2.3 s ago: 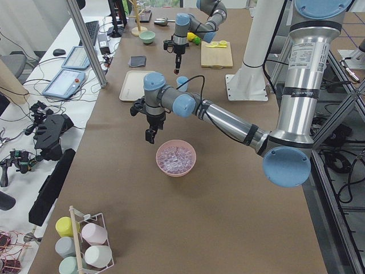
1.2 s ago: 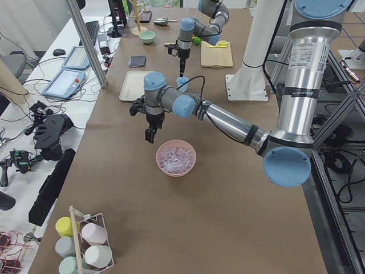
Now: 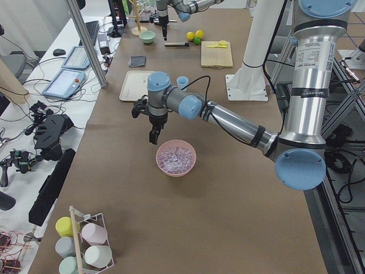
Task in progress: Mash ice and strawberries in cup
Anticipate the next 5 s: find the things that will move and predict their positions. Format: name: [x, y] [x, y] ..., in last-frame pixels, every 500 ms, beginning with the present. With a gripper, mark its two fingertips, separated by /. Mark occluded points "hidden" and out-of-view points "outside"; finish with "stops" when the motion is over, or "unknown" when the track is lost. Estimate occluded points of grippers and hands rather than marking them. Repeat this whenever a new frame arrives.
metal muddler with black tip: [177, 45] [177, 45] [177, 45] [177, 44] [176, 40] [175, 37] [176, 43] [178, 51] [180, 54] [180, 58] [178, 64]
robot's right gripper: [166, 42]/[167, 36] [168, 40]/[169, 35] [170, 45]/[170, 40] [171, 48]/[171, 44] [169, 44]/[169, 42] [167, 37]/[167, 36] [170, 45]/[170, 44] [172, 48]/[171, 48] [175, 50]/[174, 49] [175, 54]/[174, 53] [174, 60]/[173, 58]

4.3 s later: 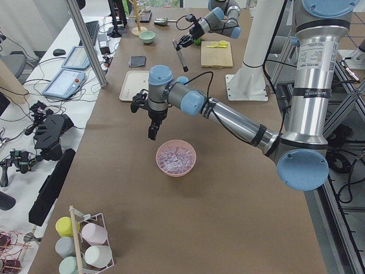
metal muddler with black tip: [180, 55] [179, 61] [178, 67] [177, 67] [176, 64] [176, 66] [177, 69] [177, 71] [174, 58] [172, 47] [174, 41]
robot's right gripper: [175, 51]/[174, 50] [175, 58]/[173, 56] [173, 62]/[172, 61] [172, 66]/[171, 64] [171, 60]/[170, 58] [171, 62]/[170, 60] [172, 66]/[171, 64] [172, 67]/[171, 65] [170, 53]/[168, 51] [164, 42]/[163, 41] [166, 36]/[167, 35]

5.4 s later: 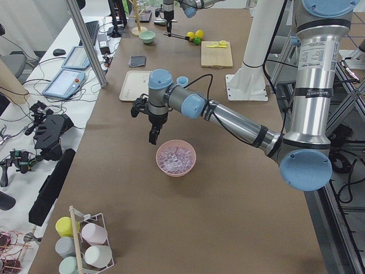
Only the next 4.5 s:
robot's left gripper: [154, 144]/[160, 129] [153, 143]/[159, 129] [153, 142]/[159, 127] [151, 142]/[157, 128] [144, 160]/[152, 144] [147, 192]/[156, 172] [149, 201]/[156, 181] [149, 203]/[156, 183] [149, 203]/[155, 183] [149, 200]/[155, 179]
robot's right gripper: [170, 38]/[170, 36] [172, 43]/[172, 41] [173, 44]/[173, 42] [169, 40]/[170, 34] [169, 22]/[170, 17] [178, 8]/[178, 3] [183, 6]/[182, 1] stops

